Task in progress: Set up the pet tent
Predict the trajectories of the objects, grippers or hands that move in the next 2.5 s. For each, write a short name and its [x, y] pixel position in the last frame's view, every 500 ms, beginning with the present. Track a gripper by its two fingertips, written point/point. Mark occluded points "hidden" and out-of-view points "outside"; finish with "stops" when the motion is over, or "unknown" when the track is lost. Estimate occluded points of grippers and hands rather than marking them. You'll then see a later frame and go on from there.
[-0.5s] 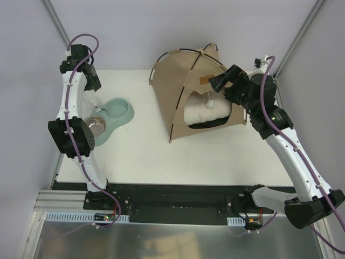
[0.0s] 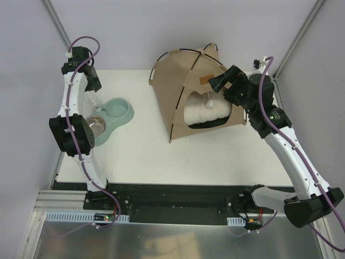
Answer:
robot's left gripper: [79, 94]/[94, 90] [78, 96]/[96, 91] [73, 92]/[93, 86] [77, 88]/[99, 80] [97, 126]/[117, 119] [64, 158]/[87, 145]
robot's right gripper: [210, 80]/[225, 89] [212, 79]/[226, 89] [214, 81]/[228, 92] [230, 89]/[246, 102] [248, 112]/[266, 127] [284, 131]/[301, 150]

